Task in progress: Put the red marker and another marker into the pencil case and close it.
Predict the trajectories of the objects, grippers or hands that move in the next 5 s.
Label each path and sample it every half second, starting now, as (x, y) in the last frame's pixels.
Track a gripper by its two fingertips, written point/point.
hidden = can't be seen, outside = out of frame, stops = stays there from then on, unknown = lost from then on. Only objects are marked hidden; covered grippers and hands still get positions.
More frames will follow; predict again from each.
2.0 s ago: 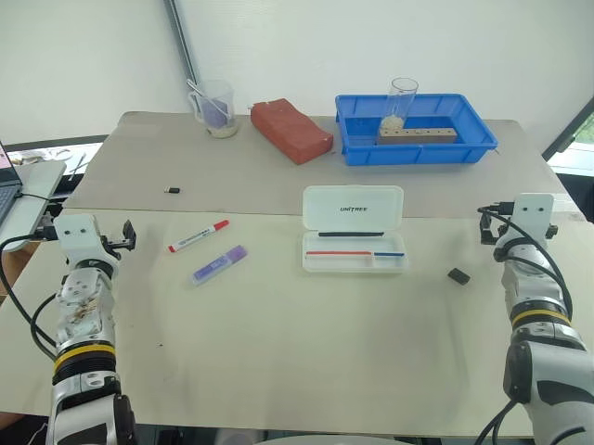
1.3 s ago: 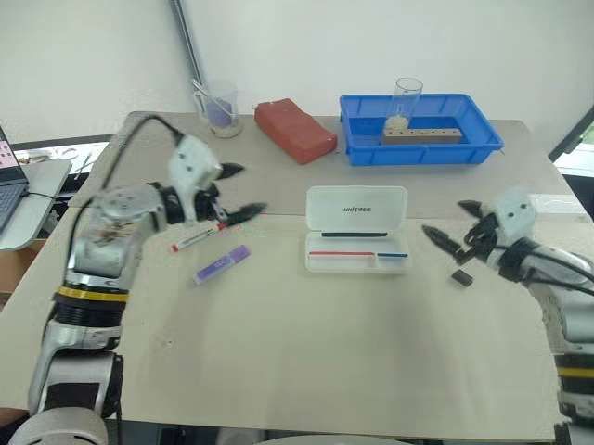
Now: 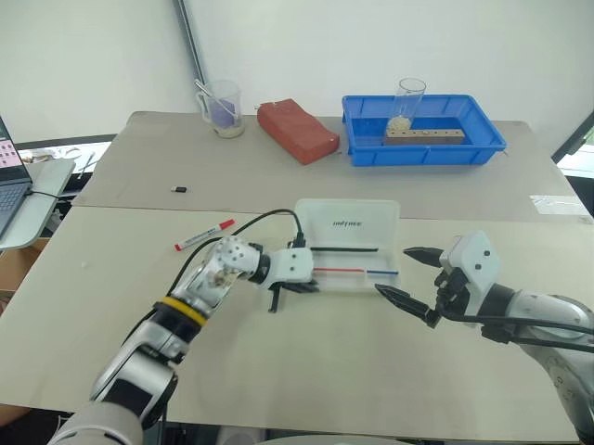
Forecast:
translucent white pencil case: (346, 246) (339, 257) (338, 258) (336, 256) (337, 255) (336, 256) (336, 260) stops
white marker with red cap: (203, 235) (203, 235) (203, 235) (203, 235) (203, 235) hidden hidden hidden (203, 235) (203, 235) (213, 217)
left gripper: (319, 290)/(317, 282) (311, 313)/(311, 291) (309, 328)/(312, 289) (308, 332)/(312, 284) (305, 303)/(306, 255) (297, 268)/(291, 219) (290, 277)/(284, 228) (289, 286)/(285, 237) (257, 251)/(243, 213) (232, 234)/(213, 201) (223, 217)/(208, 197)
right gripper: (375, 285)/(403, 251) (372, 280)/(398, 243) (371, 270)/(394, 231) (368, 261)/(390, 222) (357, 257)/(378, 224) (341, 254)/(356, 237) (341, 274)/(344, 272) (339, 278)/(343, 275) (329, 265)/(340, 251) (330, 261)/(352, 223) (330, 255)/(350, 215)

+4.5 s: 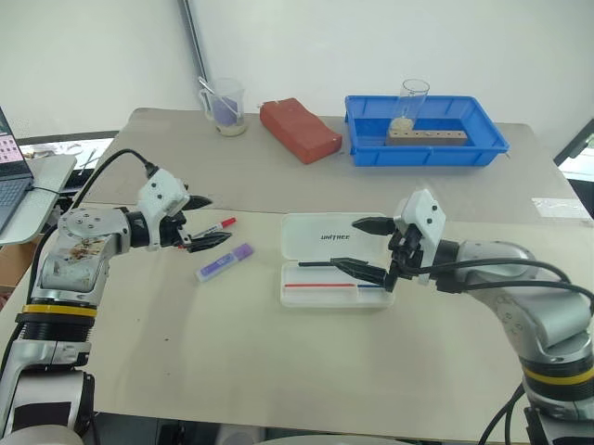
white marker with red cap: (203, 235) (213, 217) (225, 193) (332, 259) (323, 273) stops
purple marker: (223, 264) (223, 264) (223, 264) hidden hidden (224, 264) (229, 263) (302, 277) (324, 282) (322, 292) (322, 294)
left gripper: (232, 234)/(213, 201) (223, 217)/(208, 197) (224, 200)/(216, 191) (322, 265)/(320, 254) (315, 274)/(309, 242) (252, 253)/(234, 224) (232, 271)/(223, 260) (296, 290)/(291, 271) (321, 291)/(317, 273) (322, 310)/(320, 270) (363, 285)/(356, 234)
right gripper: (330, 261)/(352, 223) (330, 255)/(350, 215) (333, 259)/(355, 217) (358, 299)/(378, 260) (347, 284)/(371, 246) (313, 269)/(332, 227) (303, 279)/(318, 235) (343, 295)/(360, 256) (359, 298)/(382, 263) (362, 296)/(385, 263) (429, 278)/(455, 253)

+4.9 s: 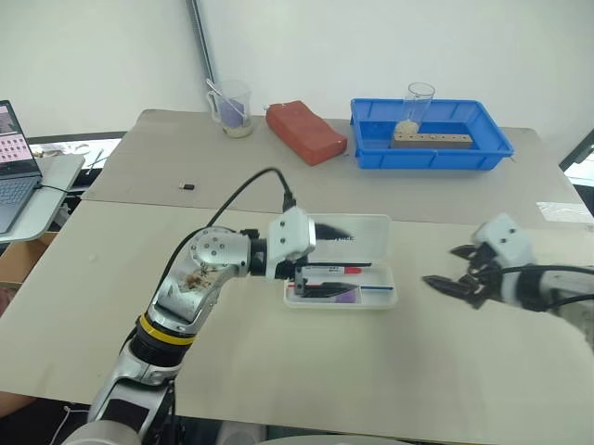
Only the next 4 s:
translucent white pencil case: (336, 261) (336, 261) (336, 261) (336, 261) (336, 261) (340, 261) (341, 263) (345, 273) (345, 287)
small black eraser: hidden (461, 277) (471, 281) (424, 290) (377, 299) (377, 299) (377, 299) (380, 302) hidden
left gripper: (359, 286)/(353, 236) (381, 283)/(371, 225) (376, 289)/(367, 234) (353, 310)/(346, 255) (329, 330)/(325, 276) (280, 223)/(277, 210) (285, 212)/(282, 208) (308, 236)/(304, 232) (316, 288)/(314, 283)
right gripper: (422, 278)/(449, 251) (454, 280)/(477, 259) (462, 279)/(471, 273) (417, 291)/(422, 278) (372, 303)/(374, 282) (361, 273)/(377, 237) (352, 253)/(376, 216) (364, 259)/(389, 223) (368, 294)/(387, 261)

